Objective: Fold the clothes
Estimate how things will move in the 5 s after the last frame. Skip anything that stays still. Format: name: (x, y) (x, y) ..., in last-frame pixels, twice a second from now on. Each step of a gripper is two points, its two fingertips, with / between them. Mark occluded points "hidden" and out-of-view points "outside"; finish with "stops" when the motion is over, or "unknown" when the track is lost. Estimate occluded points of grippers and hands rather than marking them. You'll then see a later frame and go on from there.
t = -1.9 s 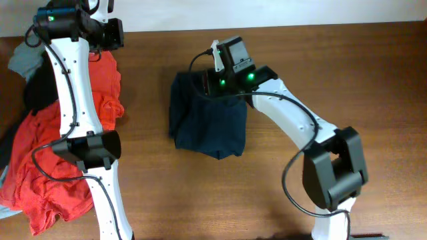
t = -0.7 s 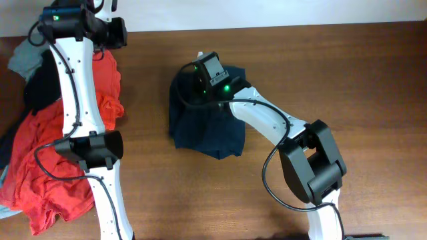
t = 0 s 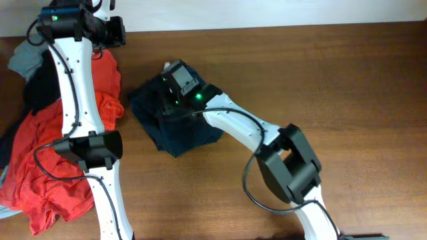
folded navy blue garment: (179, 109) (179, 109) (179, 109) (179, 109) (179, 109) (180, 109) (180, 109) (178, 109) (179, 105) (182, 99) (189, 95)
robot's left gripper: (121, 38)/(122, 38) (121, 39)/(123, 38) (145, 60)/(145, 60) (170, 74)/(170, 74) (178, 91)/(178, 91) (173, 87)/(173, 87) (172, 87)/(172, 87) (168, 102)/(168, 102) (147, 103)/(147, 103) (159, 95)/(159, 95) (180, 79)/(180, 79)
robot's right gripper: (161, 101)/(179, 96) (162, 86)/(187, 81) (208, 73)/(233, 71) (221, 86)/(240, 85) (212, 86)/(212, 86) (192, 91)/(192, 91) (188, 102)/(188, 102) (189, 103)/(189, 103) (200, 95)/(200, 95) (209, 84)/(215, 86) (242, 76)/(251, 80)

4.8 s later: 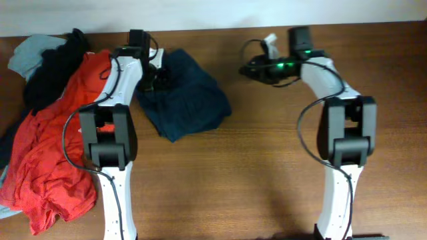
folded navy blue garment: (184, 96) (195, 93) (197, 92) (197, 92) (191, 92) (195, 88) (258, 73) (331, 65) (377, 85) (383, 88) (366, 78)
robot's left gripper: (171, 85)/(171, 85) (193, 77)/(193, 77) (192, 80)/(192, 80) (192, 82)/(192, 82) (187, 82)/(187, 82) (166, 61)/(166, 61) (159, 35)/(159, 35) (186, 40)/(186, 40) (222, 48)/(222, 48) (229, 51)/(229, 51) (229, 51)/(229, 51)
robot's right gripper: (241, 71)/(248, 75) (226, 82)/(239, 84) (218, 84)/(233, 85) (216, 88)/(231, 90) (208, 93)/(209, 93) (213, 90)/(213, 90) (272, 63)/(272, 64) (354, 66)/(354, 66) (401, 99)/(402, 100) (399, 99)/(399, 100) (374, 98)/(375, 98)

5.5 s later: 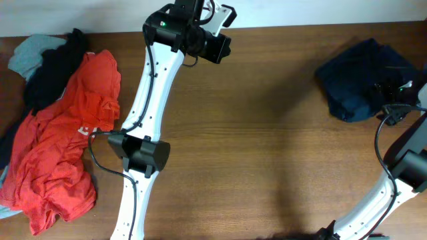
robot's left gripper: (229, 51)/(229, 51) (229, 51)/(229, 51) (229, 52)/(229, 52) (229, 53)/(229, 53) (228, 55)/(228, 55) (224, 53)/(224, 53) (218, 39)/(218, 39) (166, 30)/(167, 30) (129, 33)/(175, 28) stops
robot's right gripper: (366, 94)/(378, 116) (385, 89)/(391, 112) (401, 75)/(402, 76) (390, 90)/(390, 90) (387, 100)/(387, 100) (387, 93)/(390, 98) (415, 46)/(423, 59) (326, 40)/(342, 45) (247, 72)/(284, 63) (242, 75)/(279, 65) (250, 63)/(289, 50)

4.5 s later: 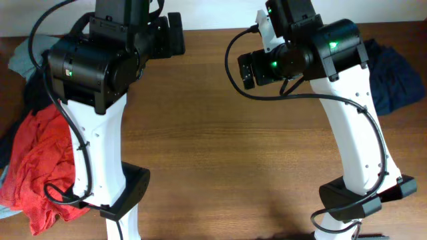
robot's left gripper: (129, 33)/(175, 28) (129, 33)/(175, 28) (129, 33)/(175, 28) (129, 33)/(175, 28) (129, 33)/(175, 28) (129, 33)/(175, 28) (129, 33)/(175, 28) (129, 33)/(175, 28) (129, 34)/(175, 29) (147, 12)/(190, 8) (133, 47)/(173, 42)
robot's right gripper: (242, 75)/(279, 65) (250, 63)/(289, 50) (332, 37)/(384, 32) (328, 114)/(372, 111) (309, 138)/(347, 135) (302, 145)/(336, 143) stops

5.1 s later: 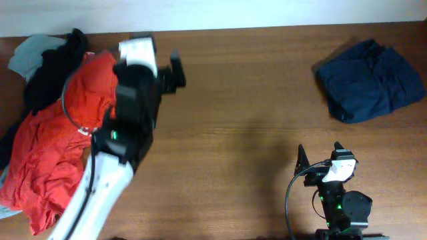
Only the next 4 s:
robot's left gripper: (133, 59)/(172, 54) (110, 122)/(145, 116) (103, 144)/(137, 140) (105, 156)/(138, 151) stops

